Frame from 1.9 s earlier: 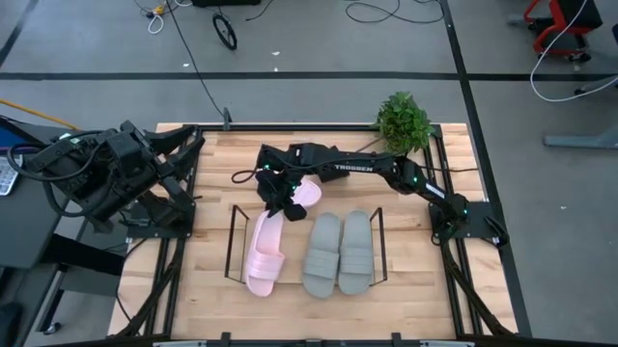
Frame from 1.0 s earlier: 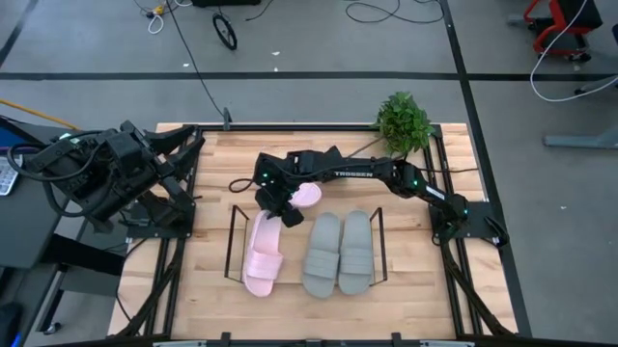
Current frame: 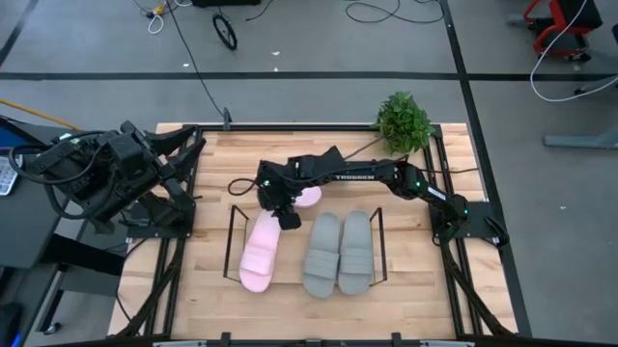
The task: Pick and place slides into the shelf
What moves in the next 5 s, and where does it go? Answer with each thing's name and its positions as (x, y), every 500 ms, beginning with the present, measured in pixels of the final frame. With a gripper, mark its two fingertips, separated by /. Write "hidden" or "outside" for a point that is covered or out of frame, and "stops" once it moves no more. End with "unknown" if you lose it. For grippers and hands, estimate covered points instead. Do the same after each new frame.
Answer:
robot's right gripper: (272, 216)/(269, 208) (302, 208)/(301, 202) (312, 207)/(307, 197) (317, 201)/(315, 183) (307, 185)/(314, 175) (319, 184)/(327, 173) (309, 177)/(318, 173) (328, 188)/(336, 189) (322, 189)/(333, 190) (316, 190)/(328, 189) (311, 191)/(321, 190)

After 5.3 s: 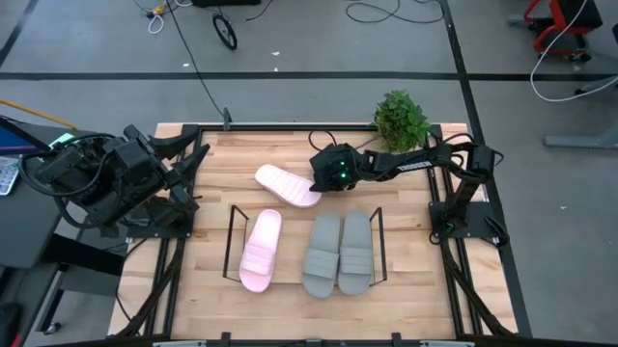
pink slide sandal: (289, 186) (288, 188) (297, 176) (331, 169) (324, 181) (317, 212) (320, 223) (327, 219) (327, 217) (323, 220) (318, 225)
robot's left gripper: (198, 132)/(208, 144) (198, 132)/(208, 144) (198, 132)/(208, 144) (199, 129)/(210, 141) (203, 119)/(215, 128) (217, 116)/(230, 124) (236, 135)/(249, 144) (260, 167)/(268, 178) (286, 179)/(288, 190) (291, 191)/(290, 202) (294, 201)/(291, 212)
robot's right gripper: (309, 189)/(319, 189) (311, 194)/(314, 193) (314, 183)/(315, 183) (351, 178)/(352, 178) (355, 189)/(356, 188) (331, 234)/(333, 232) (355, 242)/(356, 240) (356, 231)/(357, 229) (357, 233)/(359, 230) (351, 236)/(352, 233) (348, 242)/(349, 239)

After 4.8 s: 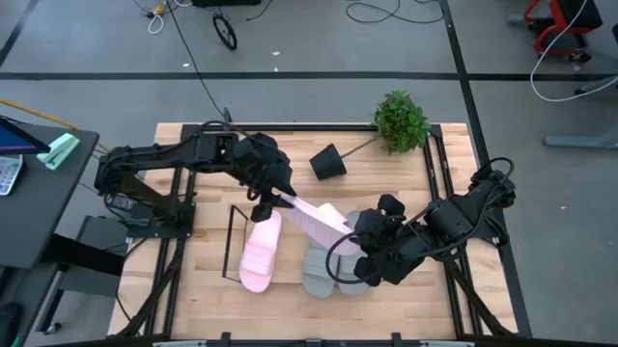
pink slide sandal: (320, 224) (317, 228) (314, 232) (311, 236) (311, 234) (312, 231) (316, 219) (318, 194) (321, 170) (317, 150) (318, 141)
robot's left gripper: (295, 196)/(293, 207) (295, 193)/(293, 204) (288, 188)/(288, 199) (283, 206)/(277, 222) (283, 206)/(276, 221) (289, 213)/(282, 228) (288, 216)/(286, 219) (296, 198)/(294, 202) (294, 170)/(292, 175) (289, 152)/(287, 158) (283, 144)/(281, 150)
robot's right gripper: (351, 237)/(352, 234) (347, 244)/(347, 241) (347, 244)/(347, 242) (347, 246)/(348, 243) (348, 246)/(348, 243) (346, 242)/(346, 239) (346, 248)/(347, 235) (370, 234)/(372, 215) (367, 208)/(369, 193) (357, 176)/(359, 161) (361, 156)/(365, 141)

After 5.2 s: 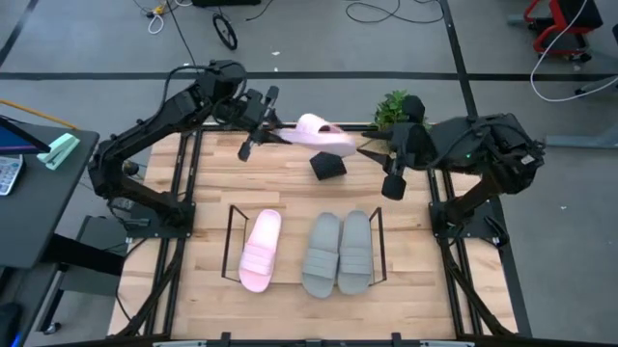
pink slide sandal: (319, 137) (341, 127) (338, 120) (327, 112) (328, 114) (329, 116) (332, 126) (333, 156) (319, 193) (301, 218) (292, 219)
robot's left gripper: (292, 137)/(290, 143) (315, 132)/(313, 136) (315, 124)/(313, 129) (307, 118)/(305, 123) (307, 120)/(304, 125) (306, 124)/(304, 128) (312, 103)/(307, 121) (293, 68)/(295, 83) (287, 70)/(287, 80) (276, 107)/(262, 121) (232, 134)/(213, 155)
robot's right gripper: (358, 152)/(362, 137) (379, 139)/(381, 124) (373, 125)/(375, 109) (356, 124)/(356, 106) (353, 128)/(351, 110) (348, 123)/(348, 118) (354, 127)/(353, 124) (342, 162)/(342, 159) (321, 207)/(321, 204) (300, 220)/(300, 217) (285, 216)/(286, 213)

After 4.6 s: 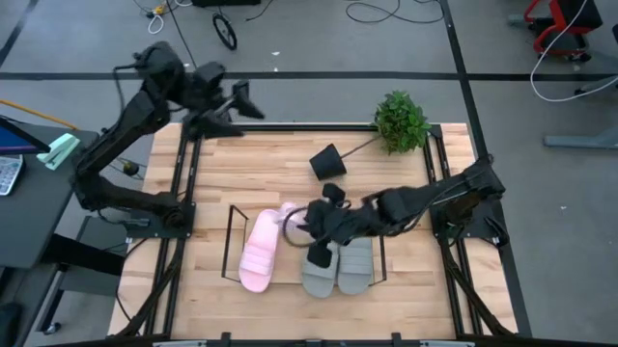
pink slide sandal: (297, 224) (291, 218) (295, 231) (291, 240) (289, 244) (289, 249) (289, 251) stops
robot's left gripper: (265, 117)/(246, 132) (227, 134)/(209, 156) (219, 139)/(201, 162) stops
robot's right gripper: (298, 225)/(298, 222) (287, 218)/(288, 215) (293, 231)/(294, 229) (288, 246)/(289, 244) (284, 263)/(285, 261) (281, 277)/(282, 275) (282, 286)/(283, 284) (281, 288)/(283, 282) (277, 295)/(279, 287) (280, 299)/(282, 291) (280, 297)/(283, 286)

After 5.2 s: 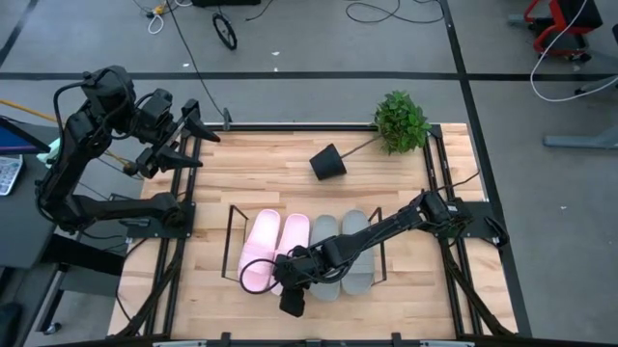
robot's left gripper: (220, 141)/(203, 163) (220, 149)/(204, 171) (229, 157)/(216, 177) (253, 172)/(245, 185) (259, 186)/(259, 186) (266, 188)/(266, 188) (261, 195)/(261, 195) (237, 186)/(237, 186) (222, 186)/(222, 186) (230, 195)/(230, 196) (235, 204)/(235, 204)
robot's right gripper: (280, 298)/(284, 285) (300, 273)/(302, 264) (334, 253)/(334, 253) (348, 244)/(348, 244) (360, 233)/(360, 233) (379, 215)/(379, 215) (383, 204)/(383, 204) (373, 204)/(373, 204) stops

